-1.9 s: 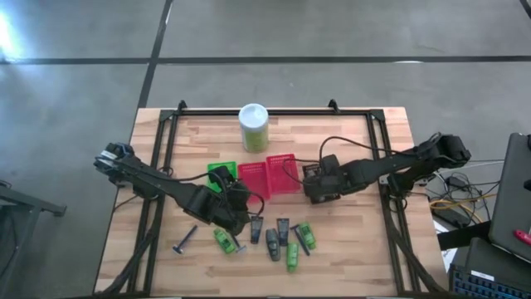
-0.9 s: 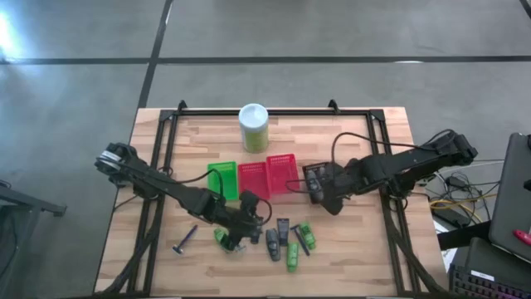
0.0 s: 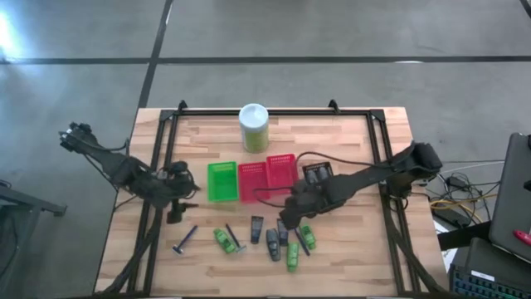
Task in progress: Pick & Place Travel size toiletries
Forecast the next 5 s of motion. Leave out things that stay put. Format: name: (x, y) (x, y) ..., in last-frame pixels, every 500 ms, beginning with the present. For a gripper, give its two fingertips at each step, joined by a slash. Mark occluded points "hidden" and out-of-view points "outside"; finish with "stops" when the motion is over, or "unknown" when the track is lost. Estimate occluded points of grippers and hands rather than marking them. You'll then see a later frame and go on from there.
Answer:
green travel bottle: (224, 241) (224, 241) (224, 241) (224, 241) (224, 241) (219, 233) (213, 217) (219, 189) (223, 178) stops
robot's left gripper: (200, 189)/(200, 204) (212, 224)/(202, 236) (225, 236)/(215, 247) (229, 235)/(217, 248) (228, 236)/(216, 248) (226, 237)/(219, 244) (213, 208)/(207, 216) (217, 177)/(210, 184) (219, 170)/(213, 177) (224, 171)/(217, 178) (225, 164)/(217, 175)
robot's right gripper: (289, 218)/(303, 210) (291, 210)/(308, 200) (296, 210)/(310, 199) (300, 209)/(315, 197) (302, 205)/(316, 193) (306, 202)/(318, 193) (307, 198)/(318, 189) stops

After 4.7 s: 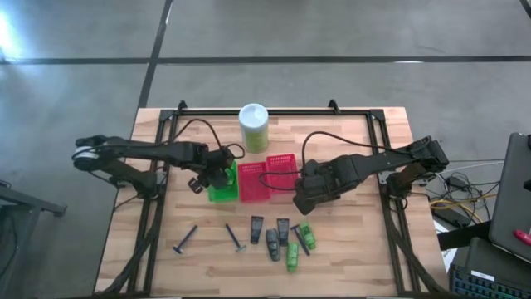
razor with grey head: (235, 238) (235, 238) (235, 238) (235, 238) (235, 238) (237, 227) (244, 190) (249, 175) (250, 175) (253, 182) (254, 187)
robot's left gripper: (225, 169)/(217, 178) (226, 181)/(217, 192) (234, 224)/(225, 233) (241, 237)/(232, 245) (240, 239)/(236, 242) (238, 234)/(236, 236) (246, 198)/(247, 199) (253, 168)/(254, 168) (252, 170)/(254, 170) (252, 171)/(257, 170) (248, 164)/(255, 166)
robot's right gripper: (307, 196)/(317, 188) (307, 196)/(317, 187) (307, 197)/(317, 187) (308, 197)/(317, 189) (308, 199)/(318, 190) (308, 200)/(318, 190) (324, 178)/(333, 172) (332, 167)/(340, 163) (333, 164)/(339, 160) (332, 164)/(340, 160) (325, 173)/(331, 169)

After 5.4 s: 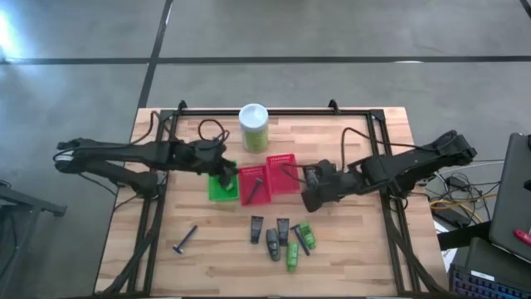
dark grey travel bottle: (273, 244) (273, 244) (273, 244) (273, 244) (273, 244) (273, 246) (271, 248) (273, 240) (282, 199) (284, 168) (286, 166)
robot's left gripper: (235, 163)/(240, 169) (251, 216)/(244, 225) (274, 234)/(262, 242) (280, 236)/(267, 244) (282, 235)/(268, 243) (281, 238)/(267, 246) (278, 241)/(266, 247) (278, 234)/(268, 242) (282, 193)/(278, 205) (277, 159)/(279, 172) (280, 157)/(282, 170)
robot's right gripper: (304, 196)/(310, 193) (314, 187)/(324, 184) (315, 191)/(326, 187) (323, 189)/(335, 183) (326, 188)/(338, 182) (329, 187)/(339, 182) (328, 187)/(340, 182) (329, 187)/(339, 182) (320, 182)/(329, 180) (304, 172)/(311, 171) (295, 167)/(302, 167)

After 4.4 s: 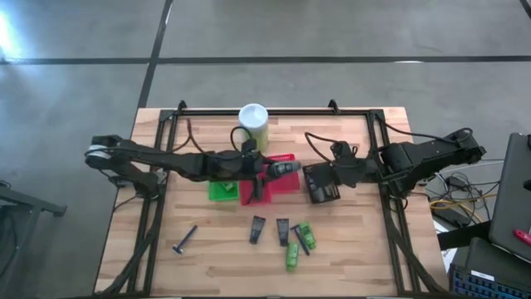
dark grey travel bottle: (284, 169) (285, 166) (286, 167) (287, 167) (294, 169) (327, 175) (324, 177) (324, 179) (327, 183) (327, 183) hidden
robot's left gripper: (278, 161)/(280, 173) (280, 157)/(282, 170) (281, 157)/(283, 171) (282, 156)/(284, 170) (279, 162)/(280, 179) (262, 171)/(263, 187) (261, 168)/(263, 184) (260, 168)/(263, 184) (259, 168)/(261, 184) (247, 172)/(248, 188) (202, 179)/(208, 193)
robot's right gripper: (307, 174)/(314, 173) (295, 168)/(302, 168) (292, 165)/(300, 164) (285, 168)/(292, 166) (291, 170)/(296, 168) (329, 180)/(335, 177) (330, 183)/(335, 179) (324, 185)/(331, 180) (323, 175)/(333, 167) (317, 196)/(330, 186) (312, 207)/(326, 197)

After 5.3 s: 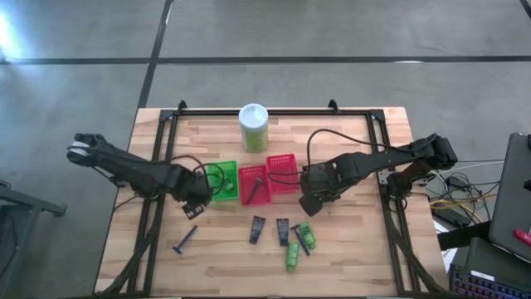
dark blue razor: (185, 239) (185, 239) (185, 239) hidden hidden hidden hidden hidden (206, 241) (241, 198) (252, 185)
robot's left gripper: (186, 190)/(193, 203) (182, 214)/(190, 225) (179, 229)/(187, 240) (181, 240)/(189, 251) (181, 241)/(189, 252) (188, 237)/(194, 246) (188, 237)/(191, 243) (194, 239)/(195, 241) (215, 212)/(212, 213) (243, 195)/(241, 196) (255, 185)/(253, 187)
robot's right gripper: (312, 206)/(325, 197) (312, 205)/(323, 197) (312, 204)/(323, 197) (311, 205)/(324, 196) (310, 205)/(324, 196) (310, 206)/(325, 195) (311, 206)/(324, 196) (313, 205)/(324, 197) (315, 199)/(324, 192) (314, 199)/(325, 191) (316, 189)/(329, 182)

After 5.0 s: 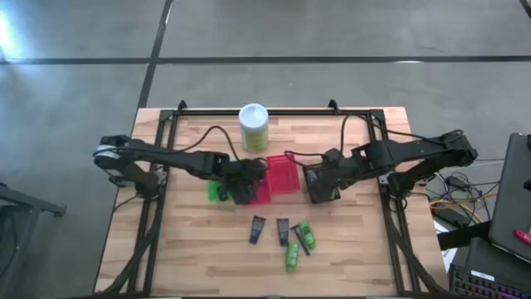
robot's left gripper: (255, 185)/(253, 187) (260, 183)/(258, 184) (263, 179)/(257, 184) (258, 168)/(253, 180) (239, 190)/(246, 197) (236, 207)/(247, 213) (242, 221)/(254, 226) (248, 230)/(261, 236) (249, 233)/(262, 240) (252, 233)/(263, 239) (264, 220)/(270, 224)
robot's right gripper: (316, 189)/(329, 182) (318, 189)/(330, 182) (318, 188)/(329, 182) (319, 189)/(331, 181) (317, 187)/(332, 178) (319, 178)/(336, 170) (329, 167)/(341, 154) (335, 162)/(344, 149) stops

